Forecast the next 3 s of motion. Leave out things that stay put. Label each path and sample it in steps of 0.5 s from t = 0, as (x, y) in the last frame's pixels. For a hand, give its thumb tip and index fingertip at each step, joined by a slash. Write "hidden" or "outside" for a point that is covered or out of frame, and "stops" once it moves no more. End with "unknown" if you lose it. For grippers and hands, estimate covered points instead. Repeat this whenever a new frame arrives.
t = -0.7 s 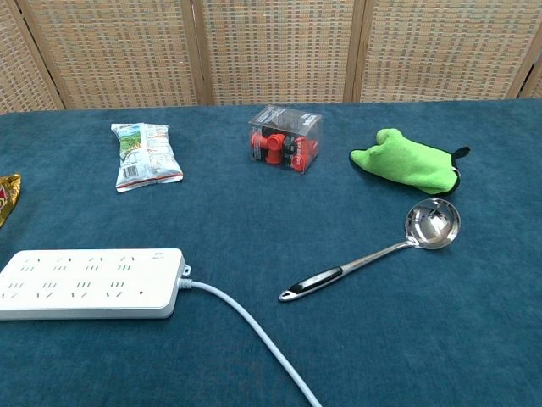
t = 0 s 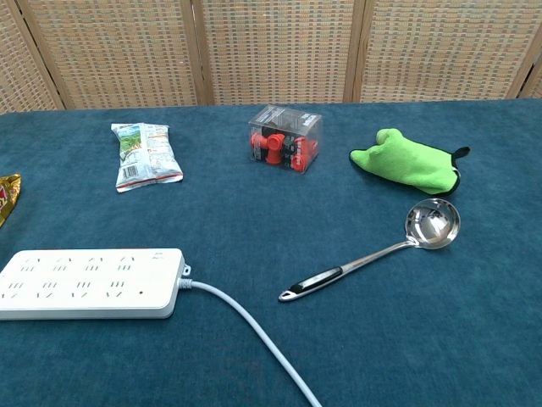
robot hand: outside (3, 231)/(70, 235) (78, 266)/(129, 270) (96, 263)/(141, 266) (99, 262)/(144, 264) (85, 226)/(134, 229) outside

